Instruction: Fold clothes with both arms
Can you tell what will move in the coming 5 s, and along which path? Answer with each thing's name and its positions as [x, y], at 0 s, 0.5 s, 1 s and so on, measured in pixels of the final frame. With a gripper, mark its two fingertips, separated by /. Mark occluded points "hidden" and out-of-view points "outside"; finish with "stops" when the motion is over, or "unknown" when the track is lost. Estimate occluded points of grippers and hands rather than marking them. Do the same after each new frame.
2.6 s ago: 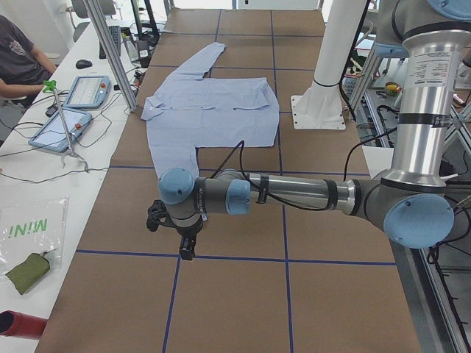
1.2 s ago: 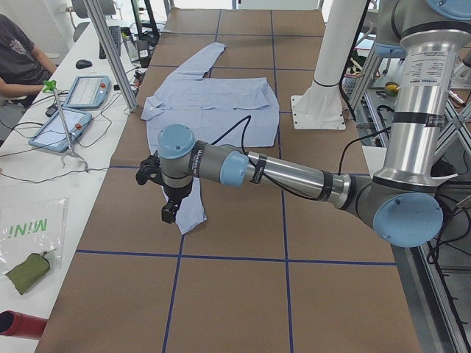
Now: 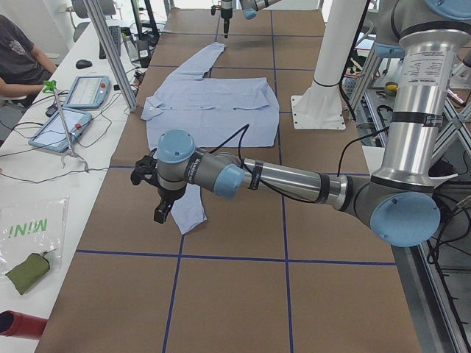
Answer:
robot's left gripper: [163, 219]/[176, 197] [161, 217]/[175, 195] [160, 216]/[174, 194] [159, 215]/[173, 193] [158, 214]/[172, 192] [158, 213]/[171, 191] [156, 212]/[170, 190] [156, 212]/[170, 190] [156, 213]/[170, 191] [158, 217]/[171, 194] [158, 222]/[171, 199]
robot's right gripper: [227, 38]/[228, 33] [225, 45]/[226, 40] [226, 47]/[226, 43] [226, 48]/[226, 44] [226, 48]/[226, 45] [225, 48]/[225, 46] [223, 45]/[223, 45] [216, 31]/[216, 31] [200, 31]/[200, 31] [188, 40]/[188, 40] [183, 62]/[183, 62]

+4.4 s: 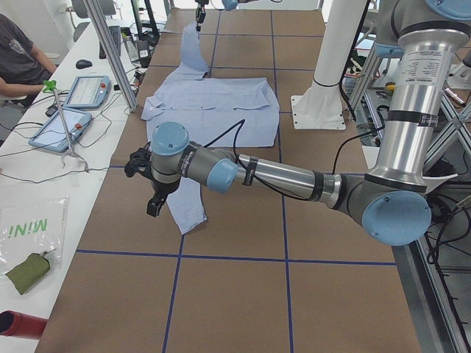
robot's right gripper: [191, 36]/[191, 36] [183, 58]/[183, 58] [185, 76]/[185, 76] [186, 96]/[186, 96] [190, 110]/[187, 105] [194, 113]/[188, 103] [189, 113]/[189, 103] [186, 116]/[189, 107] [186, 118]/[189, 110] [185, 121]/[188, 113] [185, 123]/[188, 115]

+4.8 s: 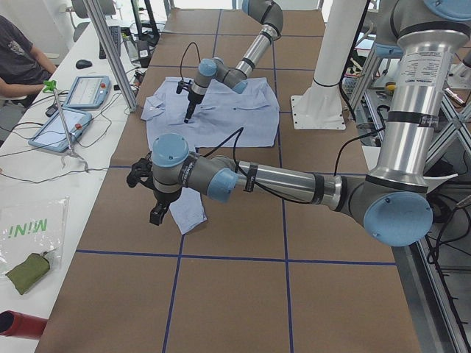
robot's left gripper: [159, 221]/[173, 198] [160, 222]/[173, 199] [160, 223]/[173, 200] [160, 224]/[173, 201] [164, 225]/[172, 201] [176, 233]/[179, 210] [193, 225]/[190, 203] [197, 232]/[194, 213] [195, 229]/[193, 219] [193, 223]/[193, 222] [195, 216]/[195, 216]
robot's right gripper: [186, 122]/[189, 114] [185, 124]/[187, 117] [186, 125]/[187, 120] [187, 128]/[188, 123] [192, 117]/[193, 109] [198, 97]/[201, 88] [200, 75]/[203, 65] [199, 65]/[202, 56] stops

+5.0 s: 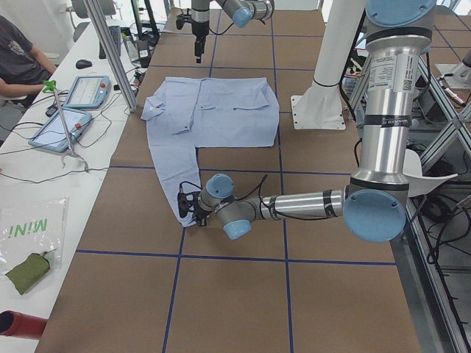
light blue shirt: [205, 124] [205, 121] [207, 118] [209, 116] [210, 113] stops
robot's left gripper: [194, 217]/[194, 217] [194, 189]/[194, 189] [181, 136]/[181, 136] [170, 97]/[170, 97] [178, 76]/[178, 76] [186, 70]/[186, 70] [185, 69]/[185, 69] [185, 65]/[185, 65] [187, 67]/[187, 67] [194, 74]/[194, 74] [209, 78]/[206, 68]
robot's right gripper: [199, 64]/[202, 55] [202, 55]/[205, 47] [203, 42]/[204, 34] [209, 25]/[208, 18] [213, 17]/[212, 11] [216, 17]/[214, 11] stops

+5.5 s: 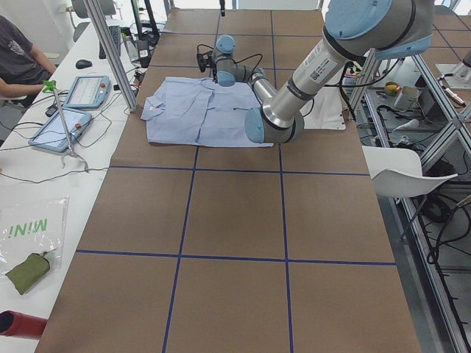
robot's left gripper: [213, 81]/[209, 65] [222, 89]/[219, 72] [227, 102]/[226, 84] [228, 109]/[227, 92] stops
robot's right gripper: [223, 17]/[222, 12] [233, 27]/[233, 21] [245, 52]/[244, 46] [256, 71]/[255, 64] [257, 80]/[255, 72] [259, 82]/[258, 75] [260, 82]/[259, 76] [261, 82]/[261, 77] stops

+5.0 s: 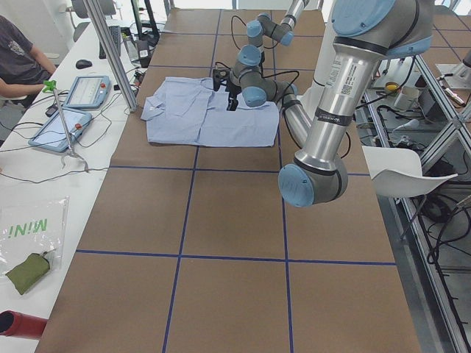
robot's left gripper: [228, 110]/[227, 92] [228, 111]/[226, 94] [235, 123]/[233, 107] [259, 138]/[256, 123] [262, 146]/[259, 133] [262, 147]/[259, 136] [262, 149]/[260, 139] [262, 149]/[261, 142] [263, 148]/[261, 143] [262, 145]/[262, 144] [263, 140]/[263, 140]
robot's right gripper: [262, 81]/[262, 79] [262, 80]/[262, 80] [262, 78]/[262, 78] [261, 74]/[261, 74] [260, 73]/[260, 73] [259, 72]/[259, 72] stops

